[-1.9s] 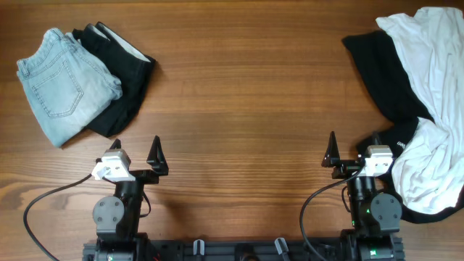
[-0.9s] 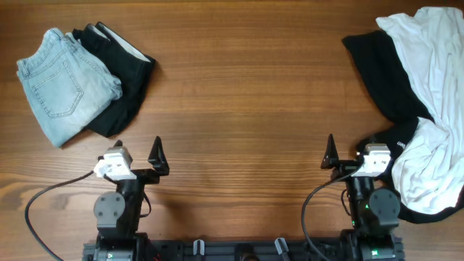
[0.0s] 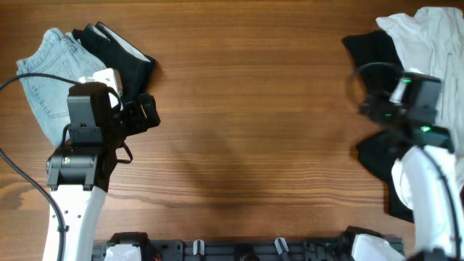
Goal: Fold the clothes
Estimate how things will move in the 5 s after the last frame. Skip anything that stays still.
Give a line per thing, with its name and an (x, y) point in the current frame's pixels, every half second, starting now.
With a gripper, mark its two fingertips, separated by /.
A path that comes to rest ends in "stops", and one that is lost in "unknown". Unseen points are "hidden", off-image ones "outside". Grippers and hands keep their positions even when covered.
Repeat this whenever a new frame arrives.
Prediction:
white t-shirt: (434, 107) (434, 107) (434, 104) (435, 101) (411, 98) (364, 95) (325, 91) (304, 85) (284, 79) (270, 75) (269, 77)
robot's left gripper: (114, 109)/(152, 99) (114, 109)/(152, 100) (114, 109)/(152, 100) (114, 109)/(152, 100) (114, 109)/(152, 100) (114, 109)/(152, 100) (183, 96)/(216, 95) (254, 123)/(255, 123) (130, 67)/(155, 47) (226, 114)/(252, 107) (233, 107)/(233, 107)
robot's right gripper: (373, 99)/(409, 114) (410, 136)/(423, 155) (441, 124)/(448, 133) (426, 136)/(427, 138) (421, 90)/(423, 91) (233, 83)/(251, 77) (321, 73)/(357, 83) (350, 83)/(386, 99) (354, 88)/(390, 102) stops

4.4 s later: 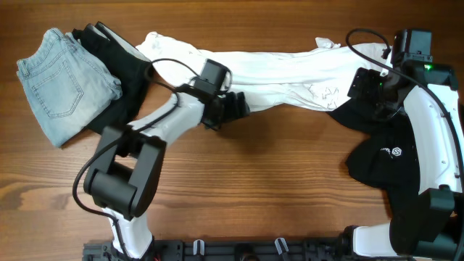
white t-shirt: (270, 75) (270, 75) (262, 85) (260, 87) (245, 89) (236, 91) (236, 93) (236, 93) (238, 99) (238, 103) (238, 104)
black shirt with white logo: (399, 133) (399, 133) (399, 133) (399, 133) (399, 133) (404, 137) (414, 145) (420, 154) stops
robot's left gripper: (222, 117)/(248, 109) (236, 105)/(236, 105) (198, 123)/(218, 121) (245, 146)/(270, 140) (200, 141)/(200, 141) (134, 136)/(134, 136) (139, 129)/(139, 129) (139, 132)/(140, 131) (136, 138)/(136, 138) (135, 140)/(135, 139) (136, 83)/(139, 82)
robot's right gripper: (354, 90)/(390, 102) (354, 91)/(390, 103) (353, 91)/(390, 103) (353, 93)/(390, 105) (359, 99)/(384, 107) (347, 88)/(352, 90) (408, 95)/(417, 101) (351, 94)/(377, 108) (318, 119)/(318, 120) (335, 123)/(361, 135) (345, 128)/(345, 128)

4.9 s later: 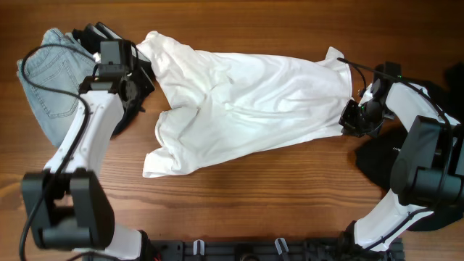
white t-shirt: (238, 104) (238, 104) (238, 104) (238, 104) (247, 86) (252, 83) (248, 96) (247, 98) (259, 77) (259, 80) (251, 88)
folded light blue jeans: (66, 86) (42, 88) (25, 88) (25, 88) (25, 88) (25, 88) (25, 88) (25, 88) hidden hidden hidden
folded black garment with grey band: (111, 78) (88, 80) (71, 81) stops
robot's left gripper: (134, 91)/(139, 88) (127, 80)/(127, 80) (147, 131)/(160, 119) (181, 162)/(181, 162) (169, 72)/(179, 67) (164, 119)/(187, 114) (193, 156)/(204, 152) (181, 154)/(197, 150) (159, 86)/(159, 86) (89, 40)/(89, 40) outside
robot's right gripper: (345, 128)/(345, 128) (345, 129)/(345, 129) (345, 130)/(345, 130) (345, 130)/(345, 130) (361, 87)/(361, 87) (390, 96)/(390, 96) (390, 98)/(390, 98) (389, 100)/(390, 100) (386, 87)/(386, 87) (462, 38)/(462, 38) outside

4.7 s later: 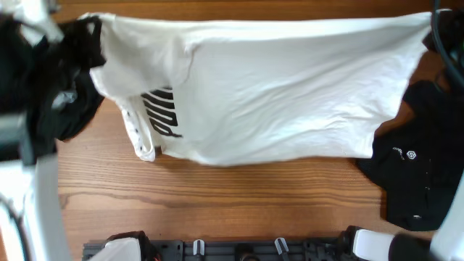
white t-shirt: (257, 87) (248, 89) (240, 90) (232, 92) (229, 85) (227, 83) (225, 86) (222, 90) stops
robot's left gripper: (102, 19)/(102, 19) outside (149, 101)/(149, 101) (139, 141)/(139, 141) (138, 106)/(138, 106) (129, 96)/(145, 85) (130, 129)/(149, 116) (105, 142)/(107, 141) (141, 118)/(162, 112) (159, 118)/(159, 118) (147, 112)/(161, 103)
robot's right gripper: (433, 22)/(433, 22) outside (379, 88)/(379, 88) (363, 137)/(364, 137) (357, 95)/(357, 95) (332, 73)/(353, 79) (340, 105)/(347, 107) (351, 111)/(352, 111) (354, 112)/(355, 112) (354, 112)/(355, 112) (347, 58)/(371, 62)

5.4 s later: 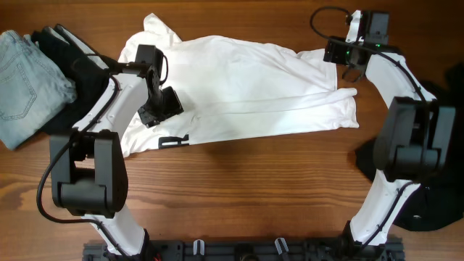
white t-shirt: (224, 90) (225, 89) (230, 88) (234, 86) (234, 85) (233, 84) (232, 85) (232, 86) (233, 87) (235, 91) (233, 95)
robot's left gripper: (159, 120)/(177, 112) (158, 129)/(179, 119) (157, 132)/(179, 121) (146, 103)/(169, 93) (151, 116)/(174, 106) (154, 115)/(177, 107) (187, 114)/(209, 118) (188, 103)/(188, 103) (166, 127)/(174, 126) (151, 149)/(157, 147) (144, 134)/(162, 127)
robot's right gripper: (329, 43)/(354, 47) (336, 47)/(336, 47) (340, 20)/(373, 28) (336, 90)/(361, 94) (342, 89)/(342, 89) (334, 76)/(349, 84) (340, 107)/(354, 113) (340, 108)/(354, 113) (340, 122)/(355, 128) (345, 134)/(362, 139) (337, 99)/(357, 102)

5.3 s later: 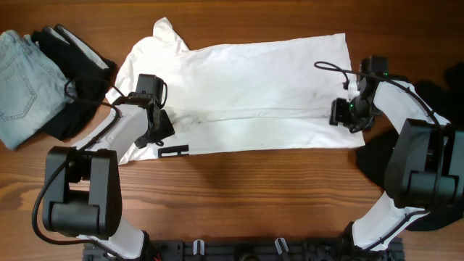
white t-shirt: (232, 98) (236, 102) (236, 102) (236, 102) (236, 102) (236, 104) (240, 120) (241, 129) (240, 129) (240, 130) (248, 128)
robot's left gripper: (145, 139)/(163, 132) (136, 130)/(164, 120) (132, 29)/(160, 24) (156, 45)/(156, 45) (165, 70)/(165, 70) (165, 70)/(165, 70) (135, 84)/(135, 84) (122, 130)/(135, 123) (137, 111)/(151, 105) stops
robot's right gripper: (333, 120)/(351, 124) (343, 104)/(370, 113) (342, 84)/(373, 92) (342, 80)/(373, 90) (342, 28)/(365, 37) (352, 44)/(352, 44) (375, 88)/(376, 88) (373, 105)/(387, 109) (338, 118)/(365, 121) (345, 124)/(357, 125) (332, 110)/(334, 110)

